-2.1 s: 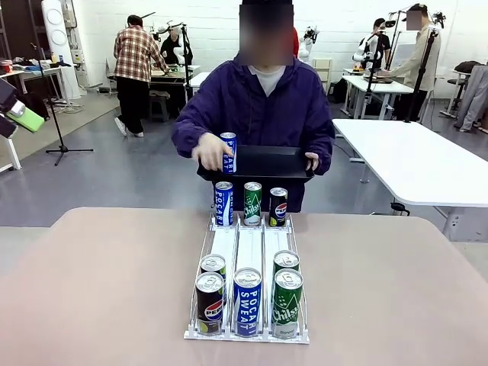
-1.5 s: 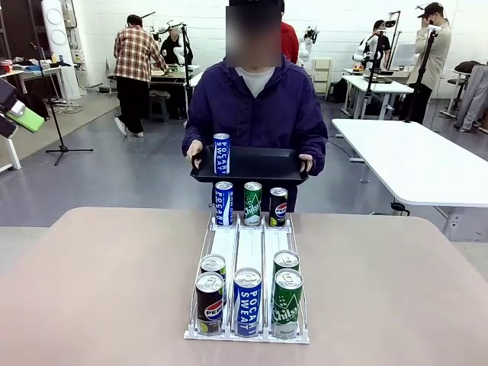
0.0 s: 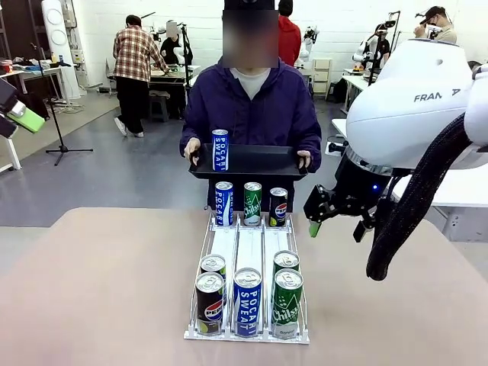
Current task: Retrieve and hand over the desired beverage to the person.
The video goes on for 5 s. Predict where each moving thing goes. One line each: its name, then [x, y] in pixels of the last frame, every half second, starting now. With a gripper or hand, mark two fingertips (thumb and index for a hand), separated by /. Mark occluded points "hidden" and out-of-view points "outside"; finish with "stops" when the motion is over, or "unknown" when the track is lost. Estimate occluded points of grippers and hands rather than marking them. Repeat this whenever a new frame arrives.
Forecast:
green Chilsung Cider can: [287, 303] [287, 303] [287, 303] [287, 303] [287, 303] [287, 303] [287, 303] [289, 303] [290, 303] [284, 281] [265, 185]
green Chilsung Cider can: [285, 283] [285, 283] [285, 283] [285, 283] [285, 283] [285, 283] [285, 283] [285, 283] [285, 283] hidden [287, 303]
black serving tray: [249, 162] [250, 160] [252, 158] [252, 158] [252, 158] [251, 158] [251, 159] [251, 159] [252, 158] [255, 156] [255, 153]
blue Pocari Sweat can: [220, 150] [222, 148] [225, 146] [225, 146] [225, 146] [225, 146] [224, 146] [224, 146] [226, 145] [229, 144] [227, 140]
hand on the left: [187, 156]/[196, 164] [189, 153]/[198, 162] [192, 151]/[201, 159] [192, 151]/[201, 159] [191, 151]/[201, 159] [191, 151]/[200, 159] [191, 152]/[200, 160] [191, 152]/[200, 160] [192, 150]/[201, 159] [196, 149]/[204, 157] [194, 145]/[204, 153]
robot's right gripper: [355, 241]/[313, 235] [352, 244]/[309, 238] [320, 271]/[275, 267] [321, 274]/[275, 273] [318, 278]/[273, 278] [320, 282]/[274, 282] [318, 290]/[273, 291] [308, 293]/[277, 296] [305, 294]/[278, 296] [300, 269]/[271, 270] [289, 176]/[253, 173]

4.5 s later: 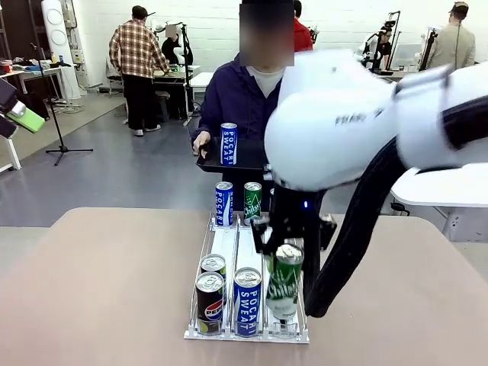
green Chilsung Cider can: [284, 281] [265, 185] [283, 145] [289, 144] [287, 146] [287, 146] [287, 146] [287, 146] [294, 152] [292, 157] [288, 171]
black serving tray: [255, 156] [255, 153] [249, 153] [245, 177] [242, 191] [240, 193] [242, 193] [245, 191] stops
blue Pocari Sweat can: [229, 144] [227, 140] [216, 140] [206, 162] [201, 175] [199, 178] [201, 178] [204, 175] stops
hand on the left: [196, 149]/[204, 157] [194, 145]/[204, 153] [180, 147]/[188, 156] [166, 165]/[176, 180] [158, 175]/[168, 192] [156, 179]/[165, 196] [156, 179]/[167, 196] [160, 175]/[170, 192] stops
hand on the right: outside outside [320, 153]/[310, 161] [326, 165]/[317, 183] [329, 181]/[318, 199] [327, 181]/[316, 200] [329, 182]/[318, 201] [334, 181]/[322, 198] stops
robot's right gripper: [300, 269]/[271, 270] [289, 176]/[253, 173] [301, 135]/[270, 130] [307, 134]/[277, 129] [305, 135]/[276, 131] [305, 135]/[275, 131] [305, 135]/[275, 131] [305, 135]/[275, 131] [314, 141]/[287, 139] [308, 147]/[283, 145] [302, 163]/[278, 162]

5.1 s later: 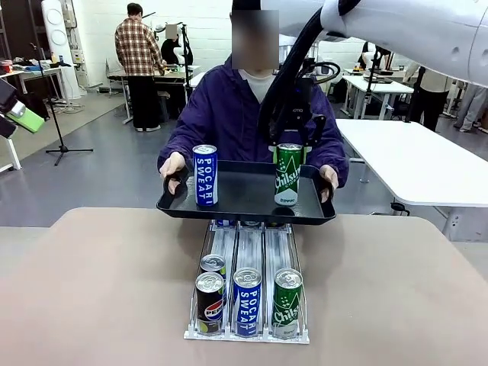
green Chilsung Cider can: [287, 175] [290, 182] [290, 183] [290, 184] [290, 158] [301, 142] [342, 135] [371, 132] hidden hidden [413, 142]
black serving tray: [246, 193] [246, 195] [246, 195] [247, 196] [252, 172] [266, 155] [310, 149] [357, 145] [384, 143] [397, 148] [412, 159]
blue Pocari Sweat can: [205, 175] [205, 178] [206, 180] [207, 181] [214, 157] [233, 141] [292, 137] [354, 136] [395, 136] [415, 142] [432, 155]
hand on the left: [162, 175]/[172, 193] [162, 178]/[172, 196] [163, 179]/[173, 197] [165, 180]/[175, 198] [172, 162]/[182, 174] [189, 149]/[200, 158] [251, 146]/[260, 156] [320, 148]/[323, 158] [375, 154]/[371, 161] [408, 163]/[401, 169] [428, 177]/[427, 183]
hand on the right: [335, 184]/[323, 201] [333, 187]/[322, 204] [333, 187]/[321, 204] [333, 187]/[321, 204] [330, 162]/[319, 178] [332, 145]/[324, 160] [345, 131]/[338, 139] [355, 122]/[348, 127] outside [374, 131]/[368, 136] [386, 141]/[378, 146]
robot's right gripper: [302, 166]/[277, 165] [306, 170]/[277, 170] [311, 166]/[274, 167] [317, 156]/[277, 157] [369, 122]/[319, 118] [416, 177]/[362, 167] [417, 180]/[363, 170] [417, 180]/[362, 170] [417, 180]/[362, 170] outside/[464, 123] outside

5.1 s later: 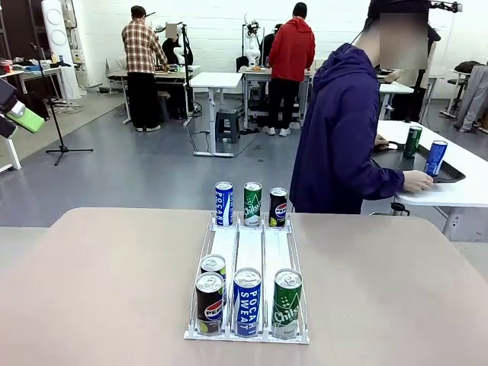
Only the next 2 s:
green Chilsung Cider can: [413, 142] [422, 146] stops
black serving tray: [416, 162] [423, 166] stops
blue Pocari Sweat can: [435, 158] [445, 163] stops
hand on the left: [432, 179]/[432, 186] [441, 183]/[440, 191] stops
hand on the right: [388, 143]/[380, 148] [397, 146]/[390, 152] stops

